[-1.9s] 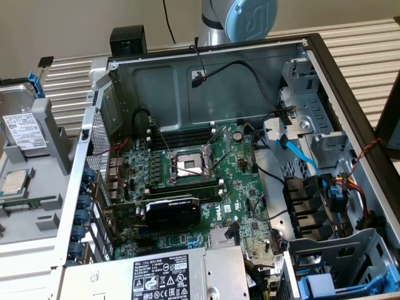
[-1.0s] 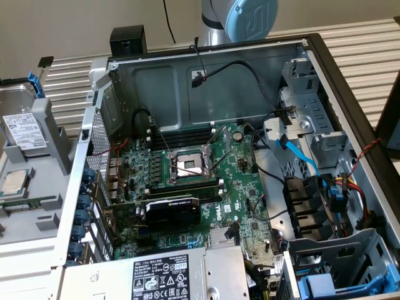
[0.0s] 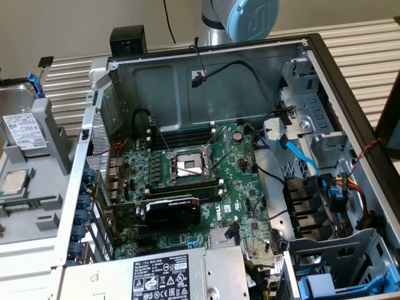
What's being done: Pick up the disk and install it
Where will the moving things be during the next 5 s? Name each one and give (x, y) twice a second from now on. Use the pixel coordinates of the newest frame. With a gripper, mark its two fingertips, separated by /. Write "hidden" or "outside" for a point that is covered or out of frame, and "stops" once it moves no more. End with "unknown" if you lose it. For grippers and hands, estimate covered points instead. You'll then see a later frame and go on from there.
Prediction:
black robot gripper: outside outside outside outside outside (1, 100)/(7, 86) (1, 103)/(8, 89) (1, 107)/(8, 92) (1, 111)/(9, 96) (1, 113)/(9, 98) (1, 114)/(9, 99)

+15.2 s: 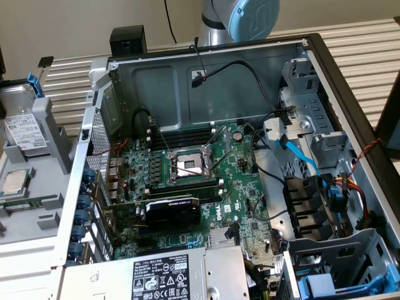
hard drive in blue caddy: (22, 119) (20, 115) (17, 109) (15, 102) (12, 94) (9, 85) (8, 73) (7, 61) (6, 48) (8, 38) (11, 29)

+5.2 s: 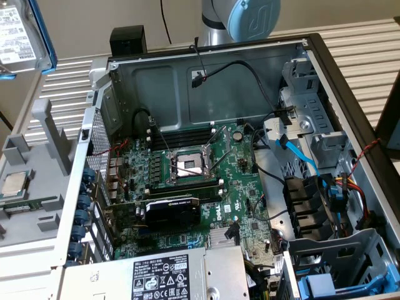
hard drive in blue caddy: (12, 25) (20, 16) (28, 11) (38, 7) (48, 5) (58, 4) (68, 3) (77, 2) (82, 3) (84, 4) (87, 5)

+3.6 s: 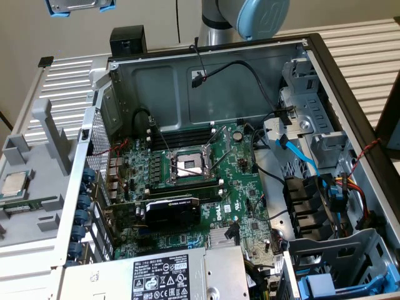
hard drive in blue caddy: (79, 2) (82, 3) (85, 4) (87, 5) (90, 6) (99, 7) (113, 7) (123, 9) (132, 10) (140, 12) (149, 15)

